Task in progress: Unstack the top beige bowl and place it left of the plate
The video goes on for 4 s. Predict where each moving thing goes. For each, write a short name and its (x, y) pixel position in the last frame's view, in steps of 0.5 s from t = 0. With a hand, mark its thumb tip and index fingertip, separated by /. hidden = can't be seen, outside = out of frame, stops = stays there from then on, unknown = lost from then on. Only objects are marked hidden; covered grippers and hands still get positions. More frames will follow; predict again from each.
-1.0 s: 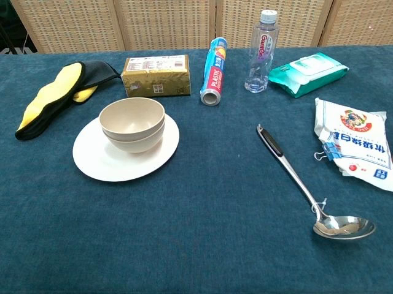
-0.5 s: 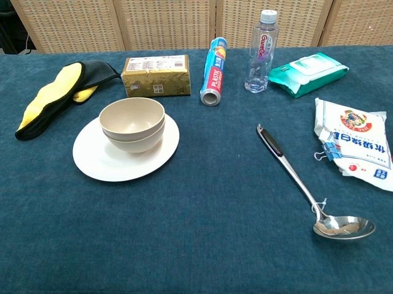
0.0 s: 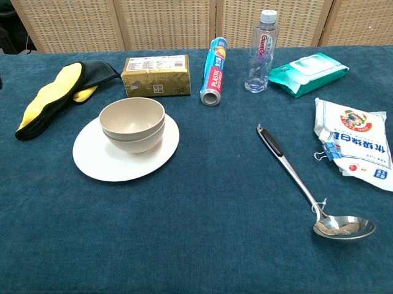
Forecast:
beige bowl: (132, 122) (132, 122) (132, 122) (132, 122) (134, 119) (124, 99) (82, 87) (38, 112) (32, 131)
five-fingered robot hand: outside (74, 131)/(85, 113) (102, 133)/(110, 121) (111, 137)/(118, 126) (113, 134)/(117, 127) (102, 116)/(104, 109) (59, 105)/(60, 98) (20, 123)/(21, 115) outside

